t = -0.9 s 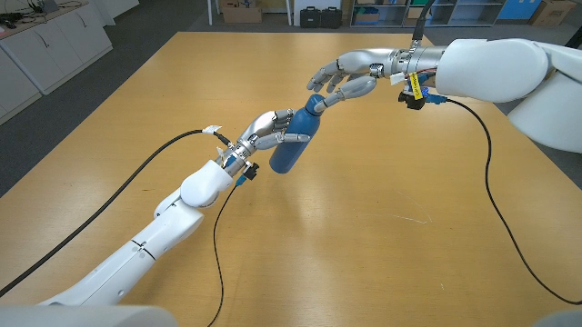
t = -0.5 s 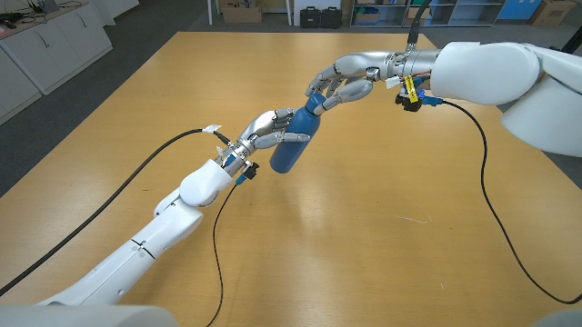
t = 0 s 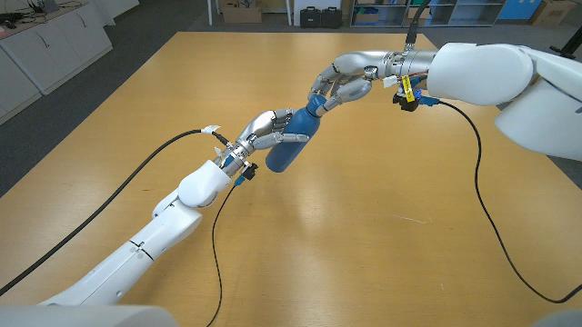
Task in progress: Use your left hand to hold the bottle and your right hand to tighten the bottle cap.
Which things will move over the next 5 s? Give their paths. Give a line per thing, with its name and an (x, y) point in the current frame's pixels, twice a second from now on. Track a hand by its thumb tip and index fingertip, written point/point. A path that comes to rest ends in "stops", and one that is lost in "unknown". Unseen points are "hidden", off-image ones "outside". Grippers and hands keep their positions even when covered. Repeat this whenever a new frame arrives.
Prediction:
blue bottle: (296, 135) (295, 135) (296, 135) (297, 138) (298, 141) (299, 141) (301, 139) (300, 141) (296, 135) (288, 129) (279, 123)
left robot hand: (308, 138)/(301, 114) (307, 138)/(300, 113) (307, 136)/(299, 112) (308, 136)/(301, 111) (308, 136)/(304, 111) (309, 137)/(307, 111) (310, 139)/(309, 112) (310, 139)/(308, 113) (304, 132)/(301, 106) (294, 125)/(290, 101) (284, 118)/(278, 96)
right robot hand: (317, 114)/(309, 99) (314, 113)/(309, 98) (310, 109)/(308, 95) (310, 108)/(311, 95) (309, 107)/(314, 95) (308, 103)/(321, 92) (307, 92)/(330, 88) (310, 64)/(338, 85) (323, 55)/(351, 68) (340, 60)/(353, 69) (356, 67)/(353, 76)

